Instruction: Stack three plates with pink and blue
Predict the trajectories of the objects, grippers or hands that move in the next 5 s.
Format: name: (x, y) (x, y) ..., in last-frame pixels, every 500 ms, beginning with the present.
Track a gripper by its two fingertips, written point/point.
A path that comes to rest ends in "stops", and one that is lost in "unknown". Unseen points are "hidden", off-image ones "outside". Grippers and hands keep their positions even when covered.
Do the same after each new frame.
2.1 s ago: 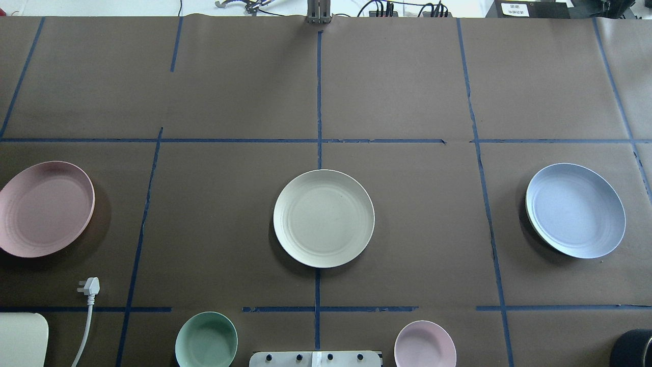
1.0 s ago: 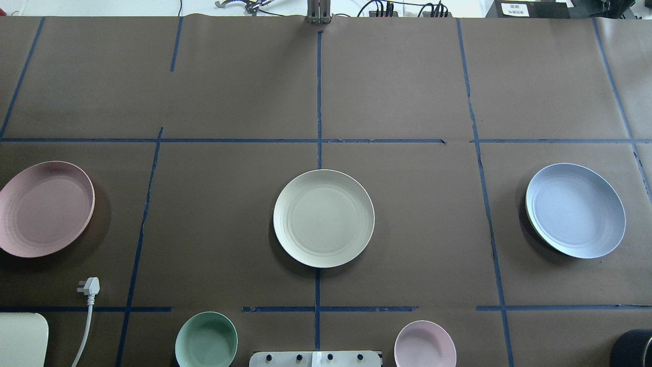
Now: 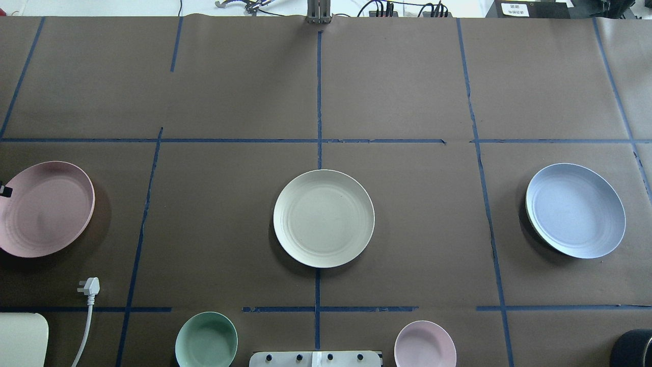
pink plate: (45, 209) (45, 209) (51, 210) (92, 186) (189, 173) (266, 191) (290, 200) (310, 209) (328, 217) stops
robot's left gripper: outside/(15, 201) outside/(26, 211) (16, 213)/(18, 213) (48, 197)/(50, 197) (141, 182)/(142, 182) (228, 201)/(230, 201) (267, 226)/(269, 226) (277, 228)/(279, 227) (274, 225)/(284, 222) (197, 195)/(233, 197) (36, 159)/(72, 175)

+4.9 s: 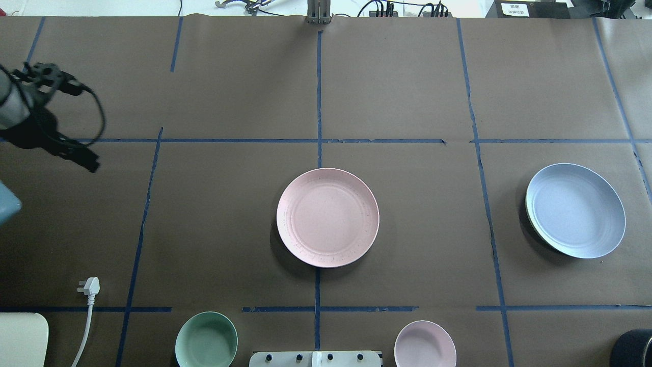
light blue plate: (576, 210) (576, 210) (576, 210) (576, 210) (575, 210) (575, 211) (571, 210) (529, 185) (407, 170) (334, 197) (326, 210)
robot's left gripper: (69, 162)/(105, 176) outside outside stops
robot's right gripper: outside outside outside (619, 201)/(651, 204) (606, 210)/(631, 212) (606, 210)/(618, 211) (604, 207)/(606, 207) (556, 178)/(558, 178) (451, 181)/(452, 182) (383, 207)/(385, 208) (367, 214)/(379, 218)

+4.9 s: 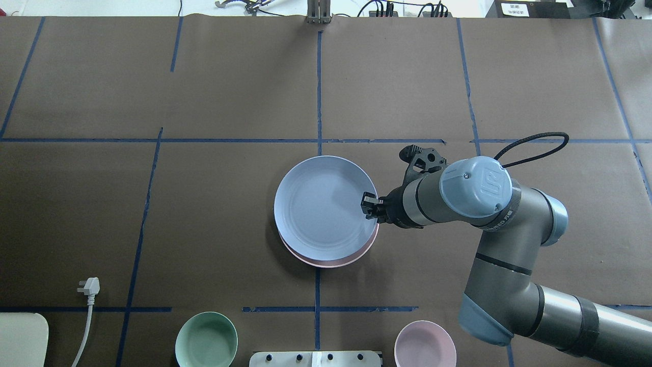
robot's right gripper: (370, 215)/(376, 217) (372, 197)/(403, 208) (454, 143)/(492, 147) (602, 133)/(639, 129) outside outside stops

